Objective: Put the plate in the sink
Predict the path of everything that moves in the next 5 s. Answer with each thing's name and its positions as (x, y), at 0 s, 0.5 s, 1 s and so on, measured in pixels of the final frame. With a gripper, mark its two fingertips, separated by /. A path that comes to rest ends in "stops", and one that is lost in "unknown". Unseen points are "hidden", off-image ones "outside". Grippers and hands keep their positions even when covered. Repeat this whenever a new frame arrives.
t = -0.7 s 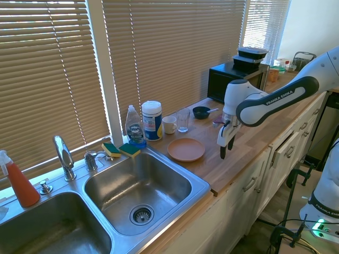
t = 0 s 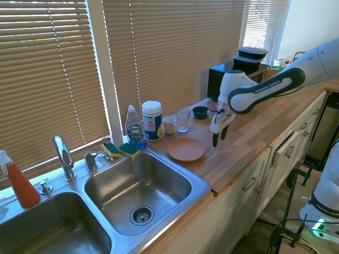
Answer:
orange plate: (186, 150) (186, 150) (186, 150) (185, 150) (184, 151) (183, 152) (182, 152) (179, 149) (176, 146) (164, 156) (147, 180)
gripper: (222, 141)/(215, 148) (203, 135)/(195, 140) (194, 140)/(186, 145) (193, 144)/(186, 148) (192, 146)/(187, 149) (191, 146)/(188, 148) (190, 147)/(190, 147) (189, 144)/(189, 144) (185, 140)/(185, 140) (178, 144)/(178, 144) (156, 171)/(156, 171)

